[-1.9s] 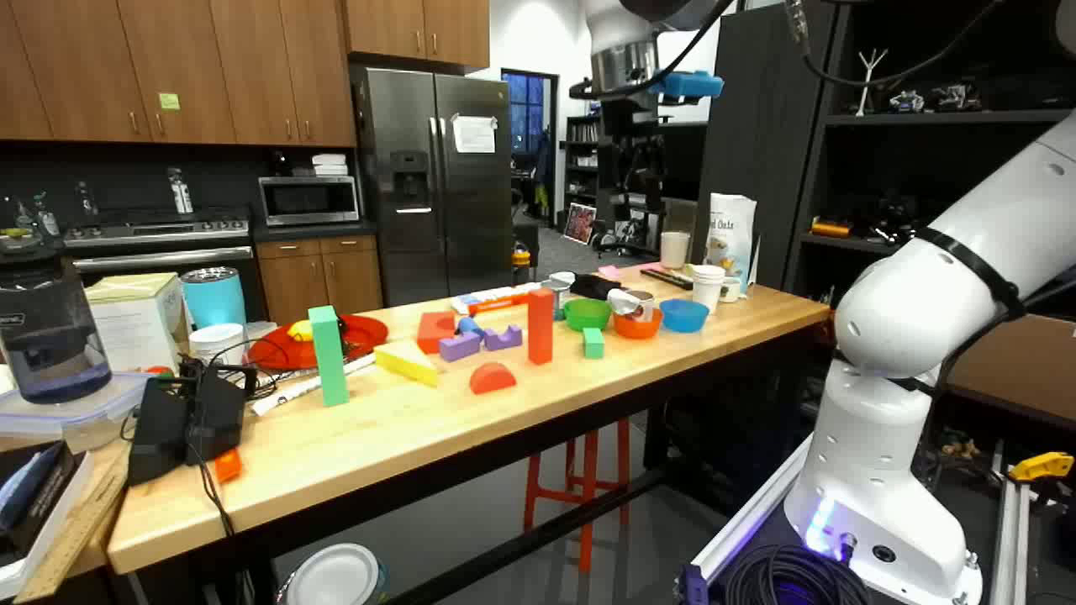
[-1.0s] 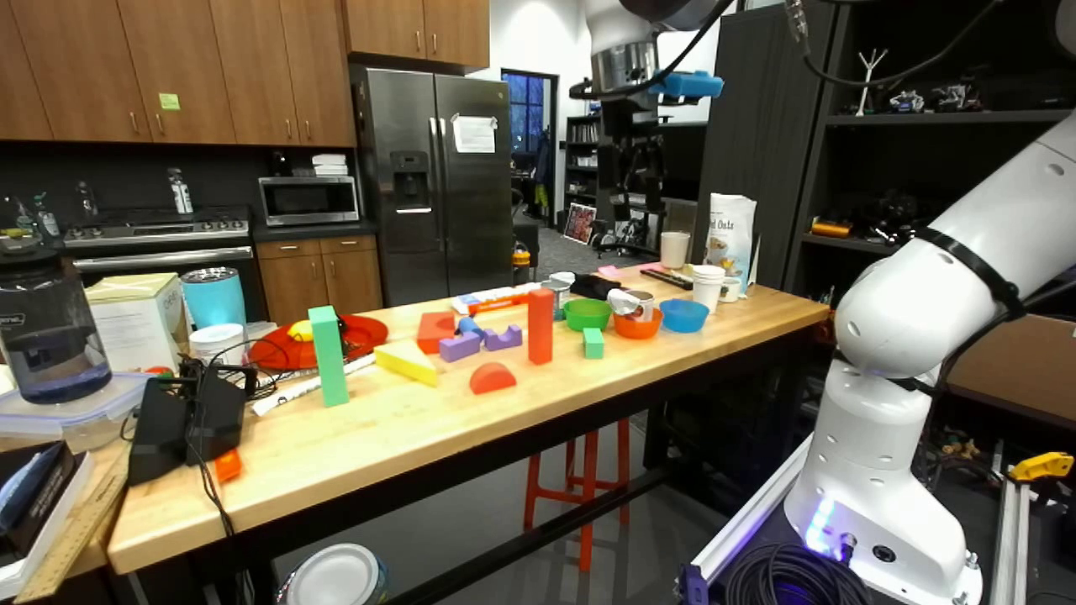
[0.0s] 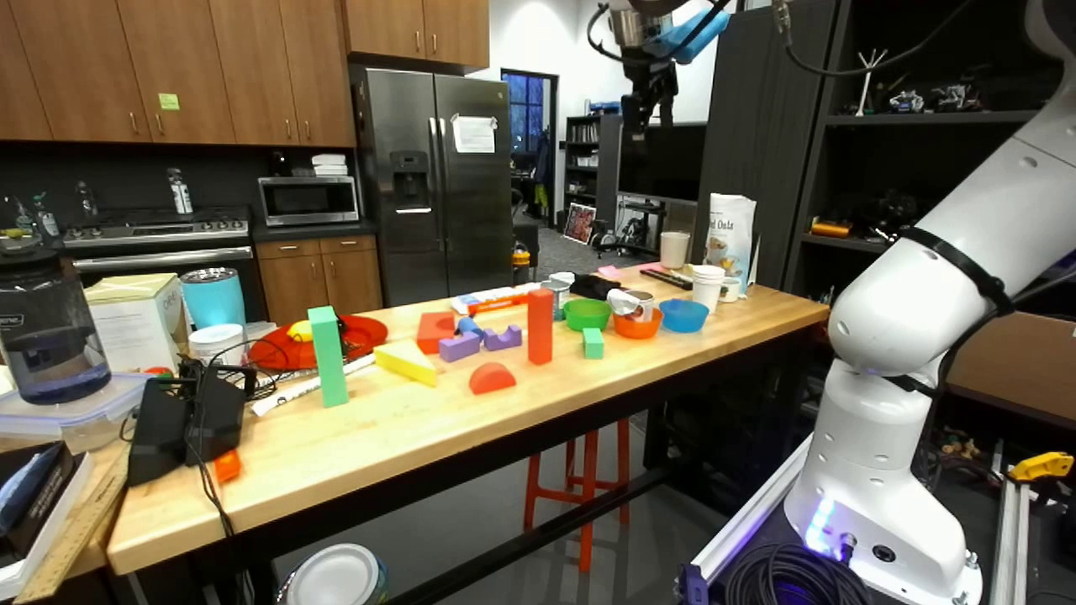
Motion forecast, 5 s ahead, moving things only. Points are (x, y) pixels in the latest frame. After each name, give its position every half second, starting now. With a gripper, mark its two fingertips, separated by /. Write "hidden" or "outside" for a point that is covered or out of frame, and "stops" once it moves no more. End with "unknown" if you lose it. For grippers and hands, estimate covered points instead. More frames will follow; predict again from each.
gripper: (665, 130)/(643, 154) (605, 120)/(589, 144) (558, 133)/(543, 152) (537, 156)/(522, 169) (524, 182)/(508, 190) (511, 214)/(493, 218) (500, 241)/(483, 238) (509, 269)/(490, 260) (521, 274)/(498, 265) (522, 287)/(494, 271) (532, 307)/(495, 282)

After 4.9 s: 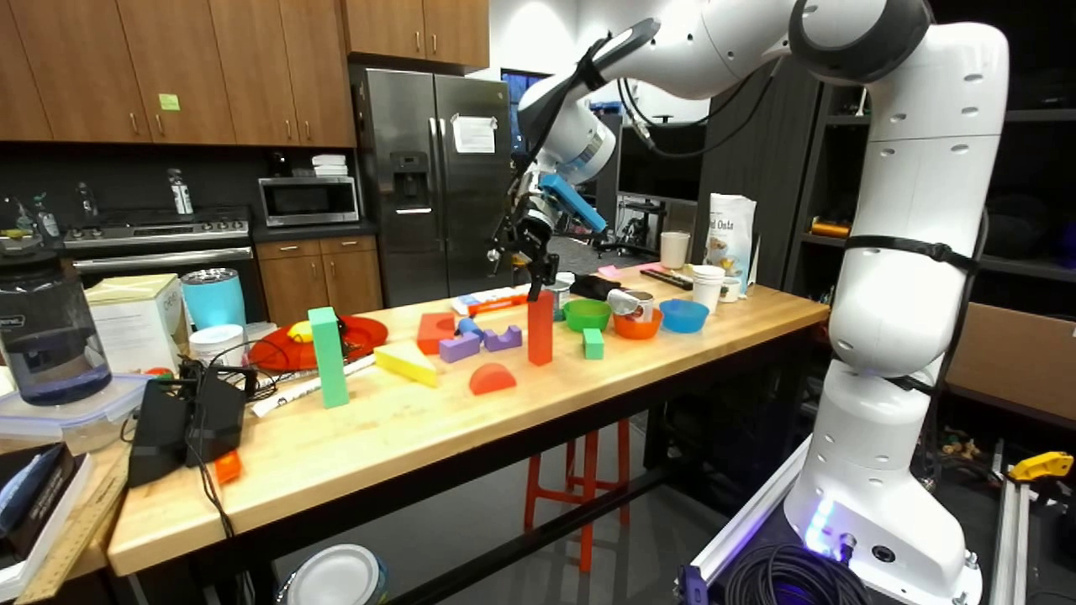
gripper: (530, 304)/(494, 280) (548, 314)/(502, 290) (565, 301)/(514, 282) (567, 301)/(515, 282) (567, 301)/(515, 282) (567, 301)/(515, 282) (567, 301)/(515, 283) (574, 303)/(521, 290) (584, 296)/(535, 292) (598, 281)/(552, 288) (612, 274)/(563, 284)

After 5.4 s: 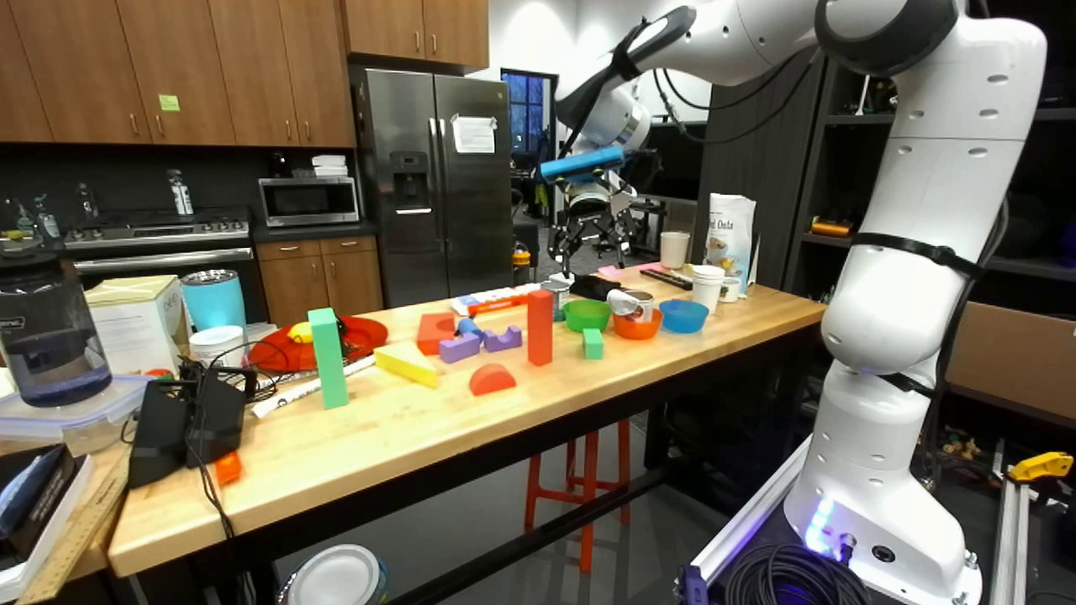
gripper: (620, 269)/(569, 278) (628, 263)/(580, 275) (623, 254)/(583, 267) (595, 250)/(565, 261) (589, 256)/(560, 267) (585, 261)/(556, 271) (562, 274)/(534, 286) (547, 255)/(522, 269) (515, 237)/(492, 252) (484, 248)/(465, 262) (473, 276)/(455, 285)

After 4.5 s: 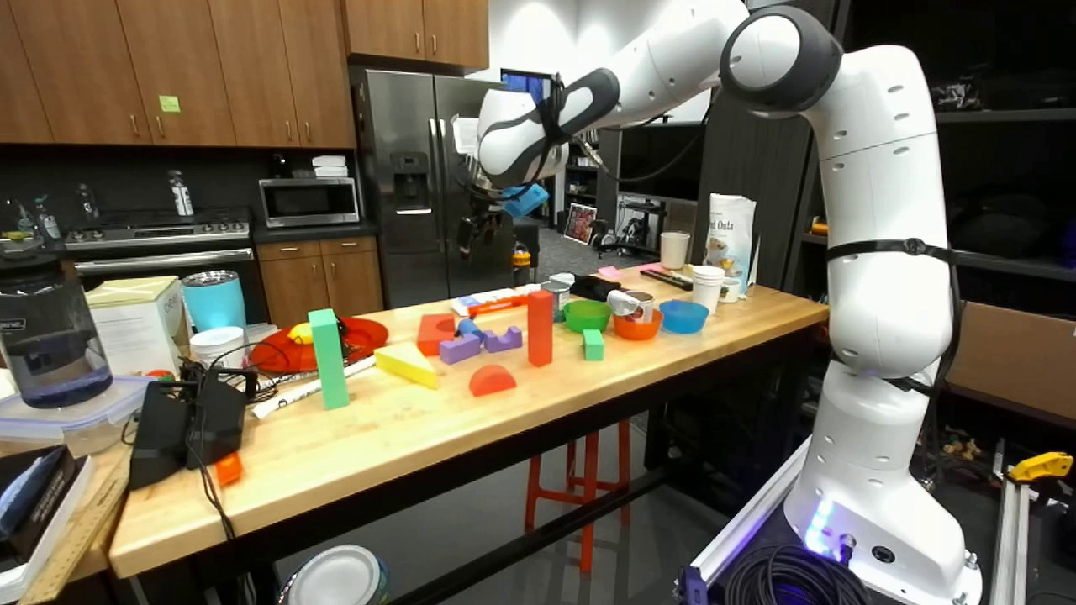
long red rectangular block: (540, 326) (540, 326) (540, 326) (540, 326) (540, 326) (540, 326) (557, 332) (578, 356) (587, 370) stops
gripper: (486, 246)/(466, 260) (472, 274)/(454, 284) (484, 284)/(467, 293) (476, 293)/(459, 299) (481, 307)/(463, 311) (499, 322)/(481, 323) (538, 335)/(522, 330) (563, 314)/(548, 312) (563, 306)/(546, 304) (547, 323)/(530, 321) (538, 340)/(521, 338)

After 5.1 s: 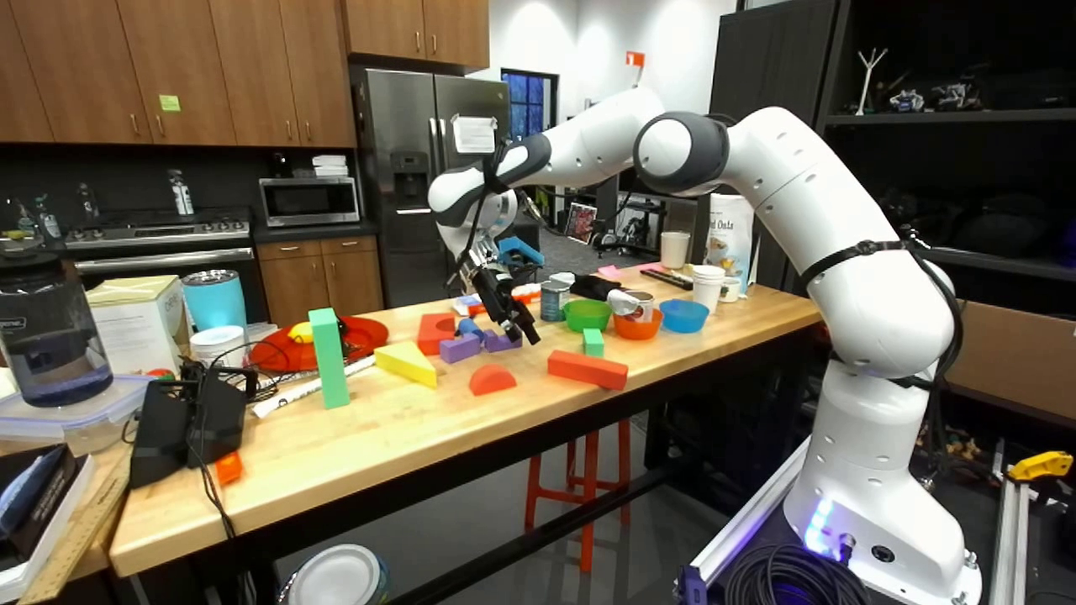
gripper: (538, 343)/(520, 341) (537, 343)/(519, 340) (540, 322)/(521, 323) (541, 307)/(523, 313) (524, 296)/(508, 309) (486, 289)/(472, 307) (462, 301)/(446, 318) (459, 315)/(442, 330) (453, 312)/(435, 327) (446, 310)/(427, 324) (437, 312)/(419, 326)

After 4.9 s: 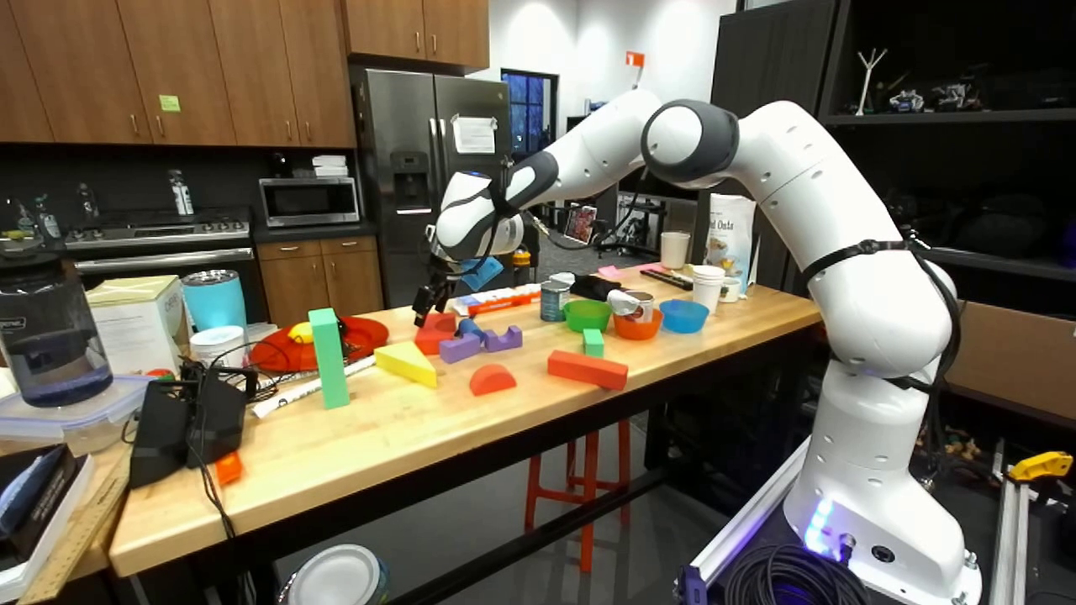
red arch block: (435, 333) (434, 334) (436, 339) (455, 344) (476, 345) (486, 343) stops
purple rectangular block: (459, 346) (459, 346) (456, 350) (467, 357) (476, 361) stops
purple arch block: (503, 339) (503, 339) (503, 339) (507, 339) (519, 342) (530, 344) stops
blue cylinder block: (471, 329) (471, 329) (475, 329) (494, 326) (514, 324) stops
gripper: (438, 312)/(420, 325) (435, 317)/(418, 330) (436, 324)/(419, 331) (461, 329)/(440, 333) (494, 334)/(470, 337) (525, 321)/(500, 330) (529, 310)/(504, 321) (523, 318)/(499, 330) (519, 331)/(496, 343) (525, 327)/(511, 348) (510, 305)/(506, 334)

